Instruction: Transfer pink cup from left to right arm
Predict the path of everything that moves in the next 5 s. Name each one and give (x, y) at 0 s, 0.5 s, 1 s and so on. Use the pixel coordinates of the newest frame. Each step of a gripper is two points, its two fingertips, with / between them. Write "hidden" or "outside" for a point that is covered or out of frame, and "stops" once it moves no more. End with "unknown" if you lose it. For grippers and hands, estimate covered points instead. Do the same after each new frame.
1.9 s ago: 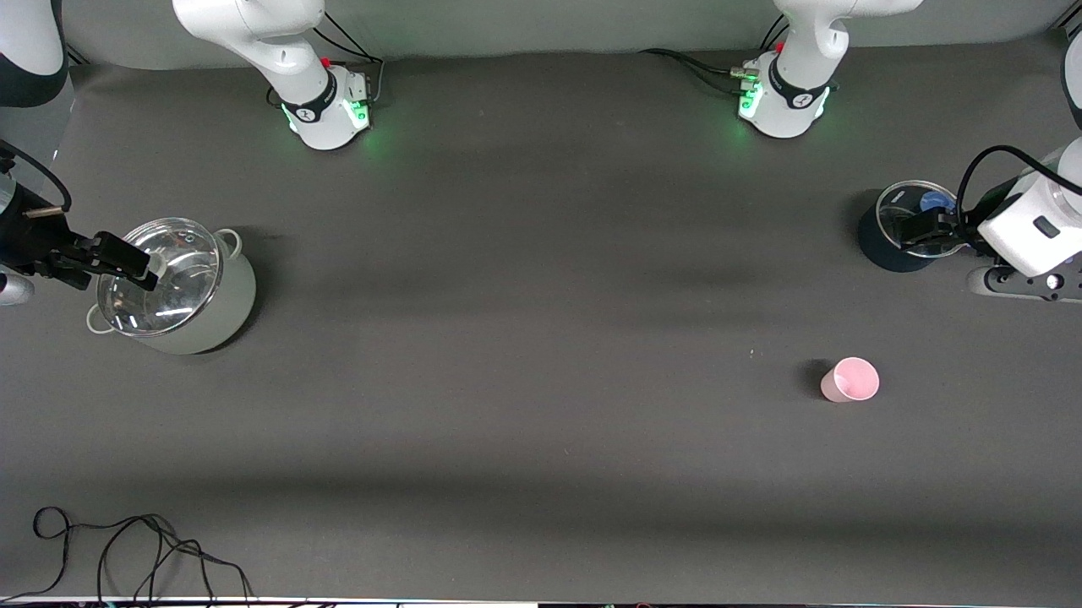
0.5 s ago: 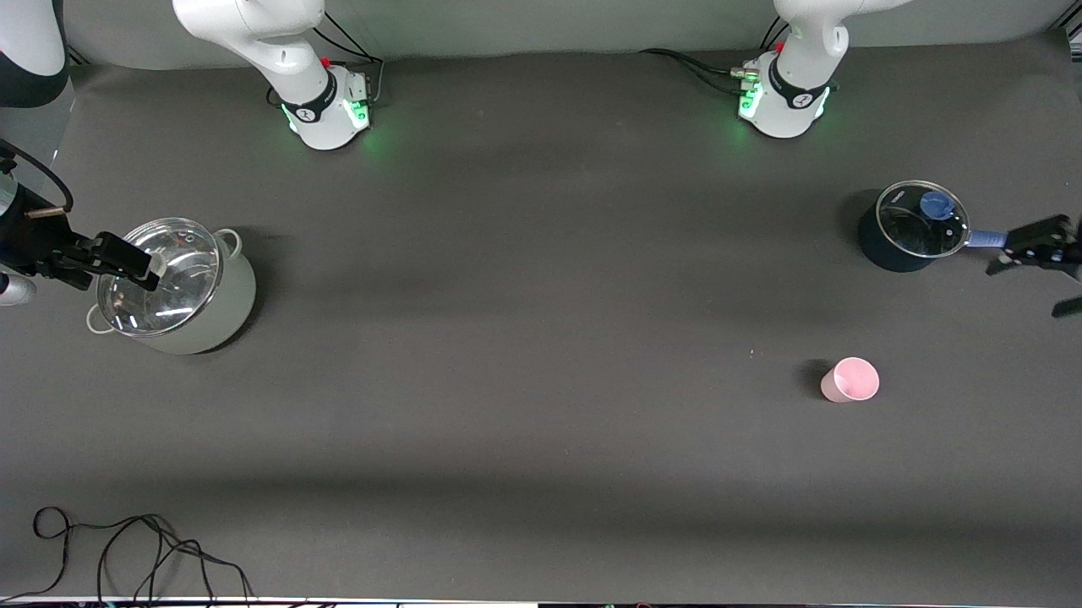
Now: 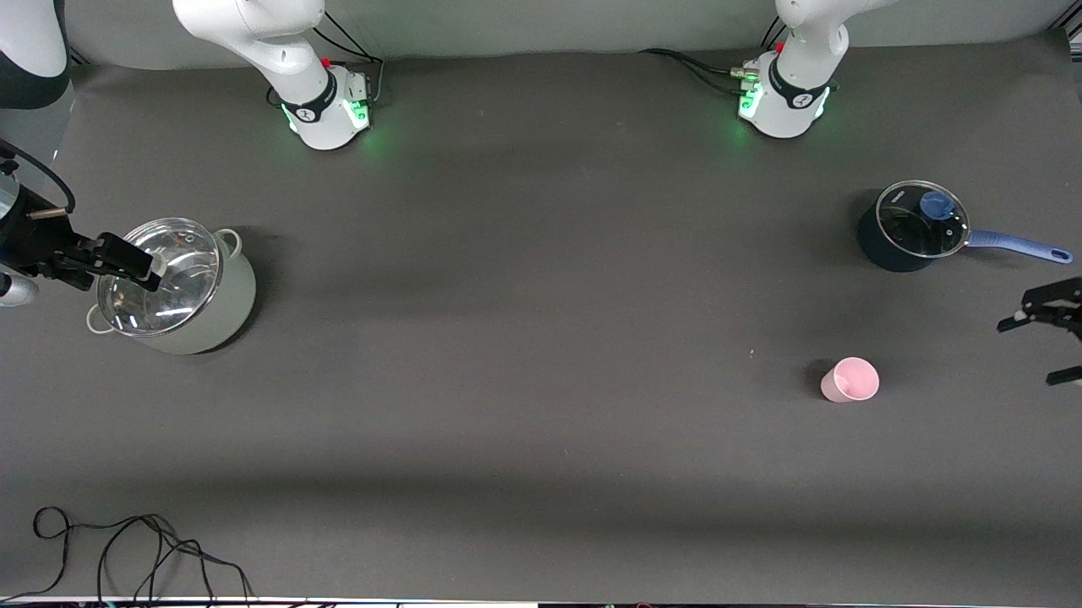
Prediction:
pink cup: (850, 380) (850, 380) (850, 380) (850, 380) (850, 380) (850, 380) (851, 381) (852, 385) (836, 400) (792, 402) (685, 348)
robot's left gripper: (1000, 332)/(1045, 381) (964, 351)/(993, 402) (912, 346)/(933, 392) (875, 346)/(898, 390) (849, 359)/(872, 401) (829, 366)/(853, 408) (823, 371)/(844, 410) (823, 379)/(840, 408) (826, 406)/(844, 439) (760, 384)/(776, 422) (650, 342)/(668, 385)
robot's right gripper: (93, 285)/(154, 286) (93, 285)/(155, 286) (92, 285)/(154, 286) (91, 285)/(153, 286) (90, 285)/(151, 286) (90, 285)/(151, 286) (90, 285)/(151, 286) (90, 285)/(151, 286) (90, 285)/(151, 286) (101, 282)/(158, 287) (158, 260)/(194, 289)

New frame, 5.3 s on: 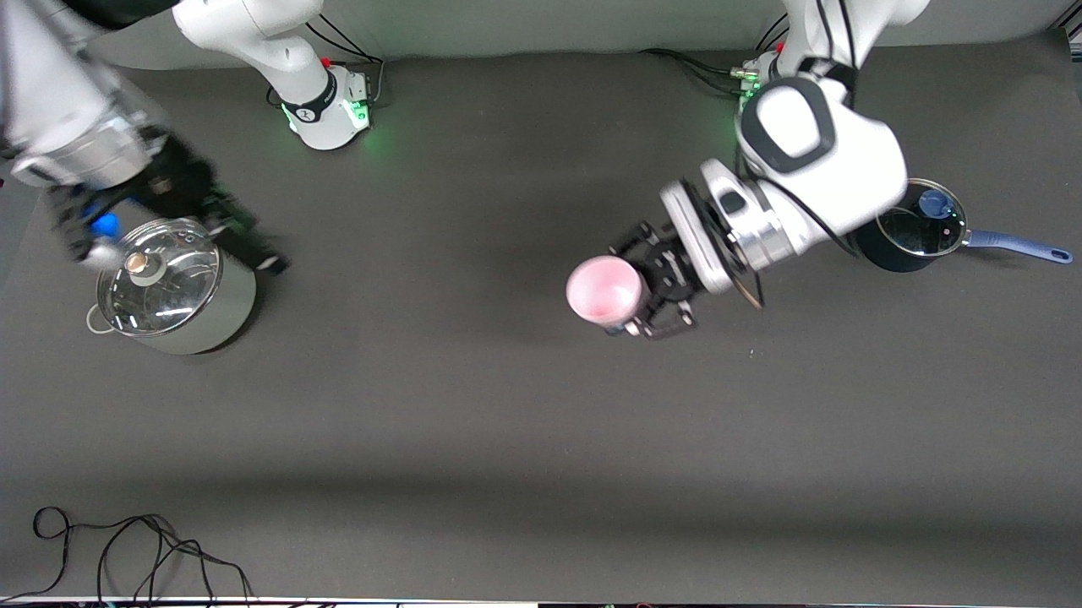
pink cup: (605, 291) (578, 267) (550, 244) (546, 240) (538, 235) (538, 235) (538, 235) (538, 239) (533, 247) (507, 267) (409, 297)
robot's left gripper: (586, 289)/(604, 331) (524, 238)/(542, 277) (528, 243)/(549, 283) (525, 240)/(546, 280) (519, 235)/(539, 275) (519, 235)/(539, 275) (522, 239)/(543, 278) (522, 239)/(542, 278) (524, 230)/(556, 286) (549, 260)/(586, 313) (609, 299)/(641, 356)
robot's right gripper: (253, 228)/(281, 269) (381, 194)/(400, 243) (466, 173)/(485, 225) (508, 168)/(530, 218) (528, 189)/(549, 235) (528, 200)/(541, 232) (535, 215)/(537, 219) (535, 214)/(537, 218) (526, 224)/(527, 226) (496, 247)/(497, 249) (393, 283)/(396, 285)

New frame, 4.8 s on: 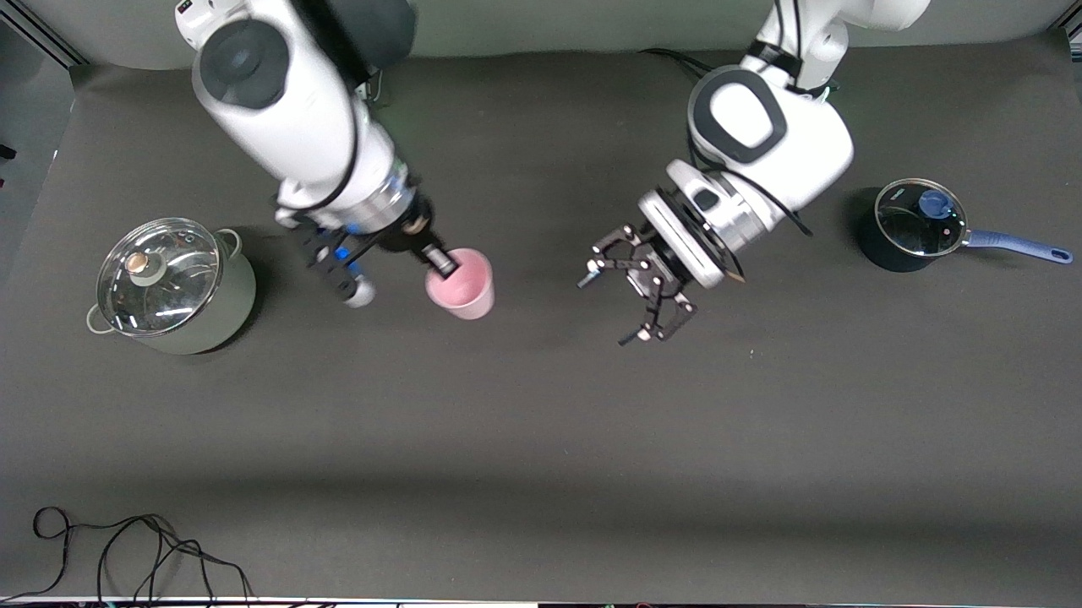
pink cup: (462, 284) (370, 308) (309, 326) (281, 335) (285, 338) (293, 338) stops
robot's left gripper: (578, 290)/(616, 343) (656, 289)/(682, 347) (796, 246)/(832, 297) (871, 234)/(931, 270) (898, 230)/(968, 234) (902, 248)/(972, 252) (897, 257)/(967, 262) stops
robot's right gripper: (447, 266)/(449, 269) (329, 299)/(332, 300) (268, 318)/(271, 319) (261, 327)/(263, 328) (268, 331)/(270, 332) (278, 332)/(281, 332) (261, 330)/(289, 337) (215, 330)/(258, 335) (136, 296)/(186, 297) (64, 255)/(123, 255) (55, 246)/(113, 247)

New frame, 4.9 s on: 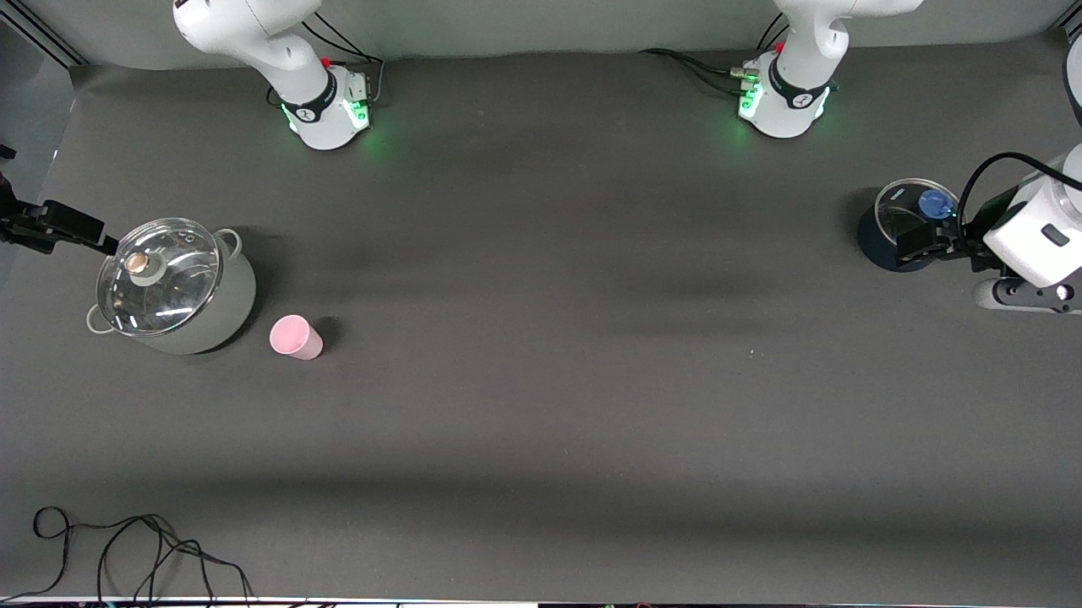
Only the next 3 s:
robot's right gripper: (55, 248)/(114, 249) (52, 243)/(110, 245) (53, 241)/(112, 243) (53, 240)/(114, 241) (80, 244)/(141, 243) (81, 262)/(142, 260) (87, 266)/(148, 264)

